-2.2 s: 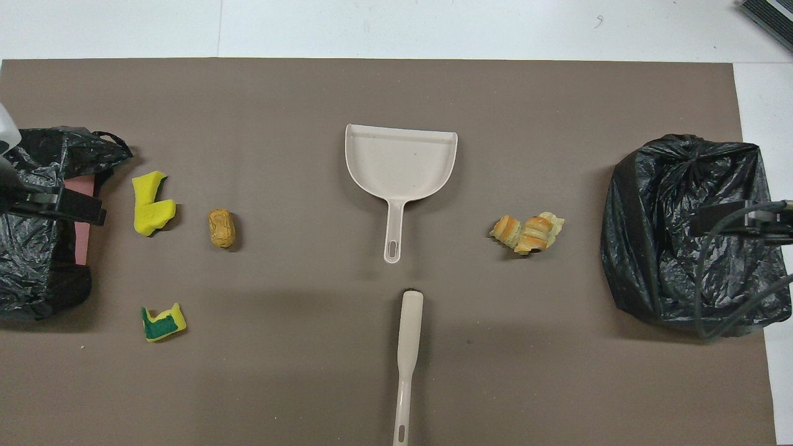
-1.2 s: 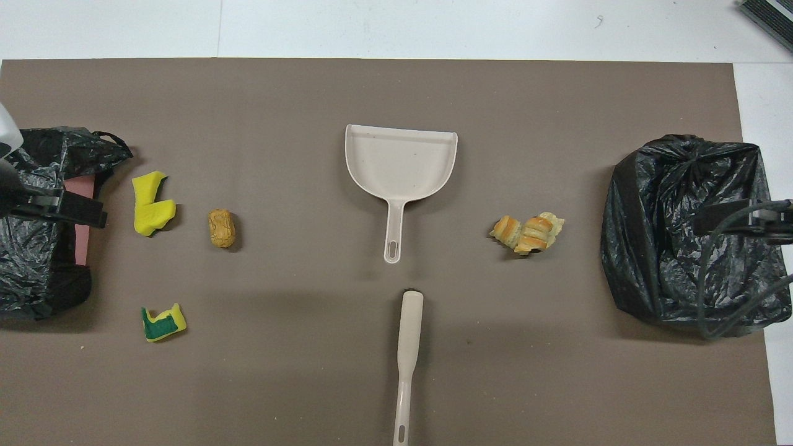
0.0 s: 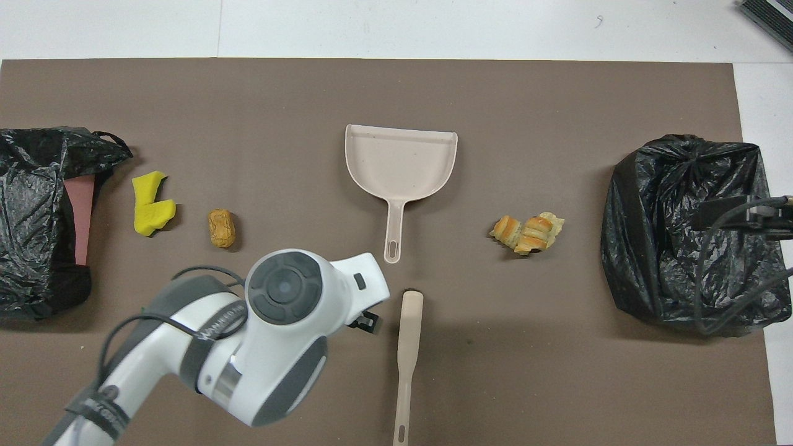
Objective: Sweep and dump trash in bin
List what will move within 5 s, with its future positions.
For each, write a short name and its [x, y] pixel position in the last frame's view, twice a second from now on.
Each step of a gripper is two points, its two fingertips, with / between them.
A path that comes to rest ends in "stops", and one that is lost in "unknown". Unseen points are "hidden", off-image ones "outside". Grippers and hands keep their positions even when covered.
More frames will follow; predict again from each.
beige dustpan: [400, 173] [400, 173] [400, 173] [400, 173] [400, 173] [400, 173] [400, 173] [400, 175] [396, 172] [395, 178] [377, 224]
beige hand brush: [406, 365] [405, 365] [401, 364] [382, 353] [316, 312] [244, 291] [186, 332] [167, 352] [182, 328] [187, 272] [137, 229]
green and yellow sponge piece: hidden [164, 322] [164, 322] [164, 322] [164, 322] hidden hidden hidden [190, 293] [208, 256] [207, 250]
robot's left gripper: [367, 322]/[321, 304] [424, 380]/[379, 364] [421, 391]/[388, 380] [387, 372]/[374, 370] [318, 319]/[304, 320] [244, 305]/[230, 310] [186, 344]/[172, 352] [175, 374]/[161, 383] [195, 342]/[182, 347] [203, 288]/[189, 293] [148, 243]/[134, 246]
robot's right gripper: [767, 229]/[697, 221] [769, 230]/[700, 221] [770, 232]/[701, 222] [769, 237]/[700, 228] [711, 230]/[643, 226] [523, 218]/[469, 209] [428, 237]/[382, 230] [423, 238]/[383, 232] [409, 229]/[393, 228] [439, 215]/[425, 224] [448, 244]/[441, 260]

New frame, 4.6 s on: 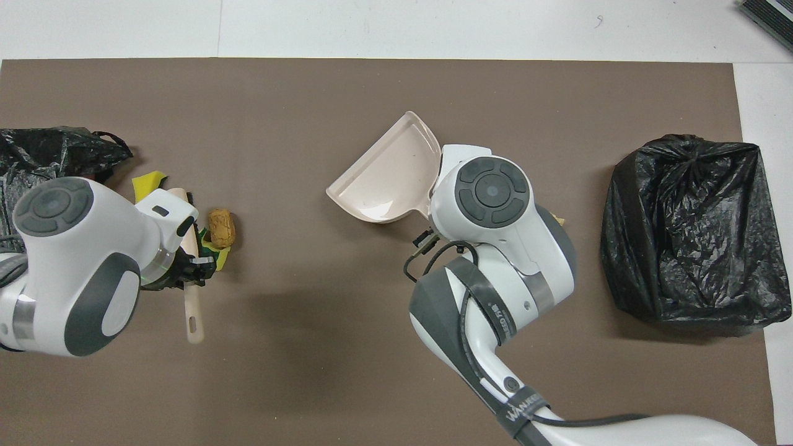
beige dustpan: [395, 180] [375, 231] [351, 240] [347, 240] [344, 240] [352, 242] [359, 243] [362, 241] [415, 213] [540, 184] [669, 205]
beige hand brush: [187, 264] [128, 224] [102, 218] [142, 239] [168, 251] [245, 271] [310, 280] [280, 265] [285, 282] [328, 324] [335, 342]
small yellow sponge piece: [147, 187] [147, 187] [147, 187] [178, 200] [198, 209] [270, 217] [335, 222] [340, 216] [395, 186] [512, 157] [634, 185]
yellow sponge chunk: hidden [155, 217] [155, 217] [181, 228] [200, 235] [281, 240] [363, 246] [379, 245] [439, 219] [563, 193] [695, 211]
green and yellow sponge piece: [211, 251] [207, 250] [207, 250] [215, 255] [226, 258] [299, 263] [354, 269] [347, 258] [400, 221] [519, 196] [650, 223]
brown nugget: [222, 228] [222, 228] [222, 228] [224, 227] [232, 227] [299, 218] [363, 211] [375, 210] [435, 181] [556, 150] [678, 171]
robot's left gripper: [200, 281]/[186, 285] [137, 240]/[123, 243] [108, 237]/[94, 238] [139, 256]/[126, 256] [199, 273]/[186, 274] [283, 286]/[271, 288] [336, 306]/[323, 306] [277, 273]/[265, 275] [290, 294]/[277, 298] [349, 351]/[337, 354] [350, 326]/[313, 335]
robot's right gripper: [448, 217]/[435, 228] [441, 247]/[434, 263] [415, 259]/[409, 274] [414, 261]/[408, 275] [415, 262]/[409, 277] [419, 265]/[412, 280] [420, 265]/[413, 280] [425, 263]/[418, 278] [498, 233]/[489, 249] [647, 210]/[637, 227] outside

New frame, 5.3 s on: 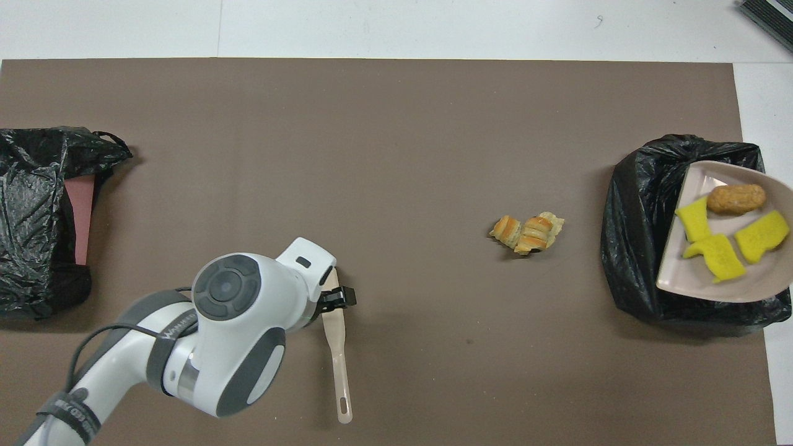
beige dustpan: [731, 233] [782, 274] [778, 268] [780, 267] [734, 239] [643, 187] [546, 152] [457, 148] [339, 155] stops
small yellow sponge piece: [694, 219] [717, 272] [717, 275] [699, 281] [690, 285] [690, 287] [690, 287] hidden [690, 287] stops
yellow sponge chunk: [762, 235] [780, 271] [759, 262] [744, 263] [737, 264] [737, 264] [737, 264] hidden [737, 264] stops
green and yellow sponge piece: [717, 256] [761, 303] [761, 301] [713, 303] [687, 304] [683, 306] hidden hidden [683, 306] stops
brown nugget: [736, 198] [748, 245] [710, 239] [709, 239] [709, 239] [709, 239] hidden hidden [709, 239] stops
robot's left gripper: [325, 279]/[278, 290] [251, 214]/[205, 223] [176, 195]/[121, 199] [133, 192]/[68, 195] [124, 204]/[58, 201] stops
robot's right gripper: outside outside outside outside outside [727, 235]/[705, 248] [538, 208]/[518, 214] [382, 206]/[365, 207] [352, 205]/[336, 207] [365, 222]/[317, 228] [362, 318]/[310, 328]

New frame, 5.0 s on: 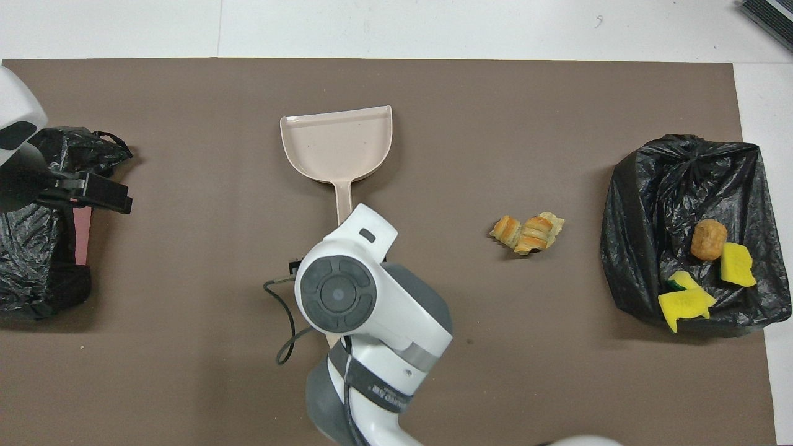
beige hand brush: [335, 342] [335, 342] [335, 342] [339, 341] [354, 332] [422, 305] [562, 262] [559, 273] [560, 264] [561, 248] [565, 251]
striped bread piece: [507, 230] [507, 230] [507, 230] [507, 230] [507, 230] [507, 230] [505, 231] [495, 237] [484, 242] [475, 248] [475, 248]
long striped bread piece: [532, 237] [532, 237] [532, 237] [532, 237] [532, 237] [532, 237] [530, 238] [519, 245] [510, 249] [501, 251] [501, 251]
small striped bread piece: [548, 225] [548, 225] [548, 225] [548, 225] [548, 225] [548, 225] [545, 226] [532, 231] [520, 232] [508, 232] [508, 232]
robot's left gripper: [123, 204]/[57, 201] [123, 204]/[57, 201] [123, 204]/[57, 201] [123, 204]/[57, 201] [123, 204]/[57, 201] [123, 204]/[57, 201] [123, 204]/[57, 201] [165, 207]/[101, 198] [252, 200]/[194, 195] [328, 196]/[278, 197] [362, 206]/[317, 211]
robot's right gripper: [362, 319]/[311, 329] [371, 369]/[325, 382] [365, 372]/[332, 382] [354, 375]/[341, 379] [386, 357]/[372, 359] [496, 321]/[481, 322] [607, 302]/[592, 303] [589, 307]/[575, 308] [553, 295]/[539, 297] [579, 286]/[564, 288] [583, 287]/[569, 290]

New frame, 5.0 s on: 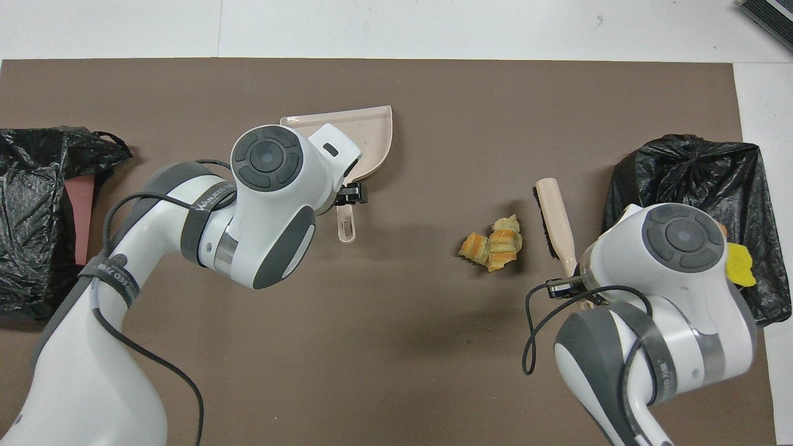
beige dustpan: [338, 155] [338, 155] [336, 154] [322, 146] [325, 177] [336, 221] [357, 257] [364, 259] [340, 243] [323, 234] [331, 242]
beige hand brush: [565, 251] [565, 251] [565, 251] [566, 283] [549, 289] [513, 292] [461, 297] [427, 302] [427, 320] [442, 318] [425, 307]
striped bread piece: [475, 248] [475, 248] [475, 248] [475, 248] [473, 249] [453, 256] [418, 275] [375, 276] [329, 259] [311, 251] [319, 258]
long striped bread piece: [501, 251] [501, 251] [501, 251] [501, 251] [499, 251] [477, 254] [431, 260] [389, 275] [347, 270] [330, 263] [336, 270]
small striped bread piece: [508, 232] [508, 232] [508, 232] [508, 232] [505, 231] [479, 232] [429, 239] [396, 243] [399, 239] [409, 235] [391, 238]
robot's left gripper: [363, 206]/[318, 211] [352, 208]/[334, 211] [325, 204]/[309, 202] [281, 211]/[269, 201] [253, 231]/[250, 216] [281, 269]/[280, 253] [298, 278]/[297, 262] [291, 267]/[290, 252] [250, 243]/[249, 227] [246, 244]/[247, 228] [271, 263]/[271, 247]
robot's right gripper: [583, 287]/[569, 290] [583, 288]/[569, 291] [585, 297]/[571, 299] [580, 320]/[566, 322] [538, 323]/[525, 324] [488, 330]/[476, 331] [419, 347]/[407, 347] [433, 348]/[419, 349] [450, 383]/[436, 383] [463, 339]/[450, 340] [449, 327]/[436, 328]

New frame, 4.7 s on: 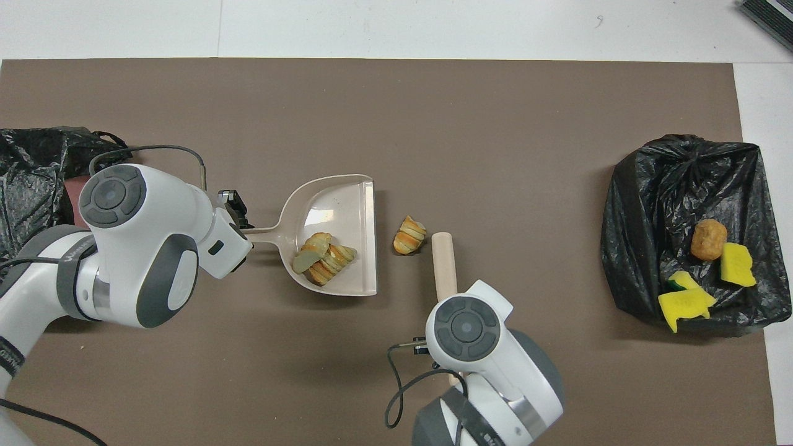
beige dustpan: [323, 235] [337, 246] [340, 247] [324, 231] [294, 200] [233, 181] [163, 177] [62, 187] [27, 194] [4, 212] [2, 188]
beige hand brush: [447, 308] [408, 306] [388, 306] [391, 331] [392, 373] stops
striped bread piece: [311, 253] [324, 261] [327, 261] [310, 245] [276, 218] [212, 202] [140, 199] [40, 211] [5, 213] hidden [2, 223]
long striped bread piece: [330, 264] [340, 274] [342, 275] [327, 258] [298, 230] [237, 214] [169, 211] [70, 223] [31, 227] hidden [9, 245]
small striped bread piece: [409, 235] [378, 240] [359, 239] [352, 226] [324, 195] [265, 175] [197, 169] [99, 179] [52, 184] [12, 201] [41, 207]
robot's left gripper: [253, 252]/[253, 236] [275, 265]/[275, 250] [266, 254]/[265, 238] [249, 244]/[248, 229] [220, 219]/[218, 204] [141, 197]/[138, 180] [45, 200]/[44, 183] outside outside outside outside
robot's right gripper: [465, 324]/[452, 326] [414, 338]/[402, 340] [399, 344]/[387, 346] [407, 372]/[393, 372] [405, 423]/[392, 425] [402, 414]/[389, 414] [419, 382]/[374, 383] [467, 283]/[416, 278] [531, 229]/[477, 226] [645, 193]/[583, 189] [764, 215]/[692, 208]

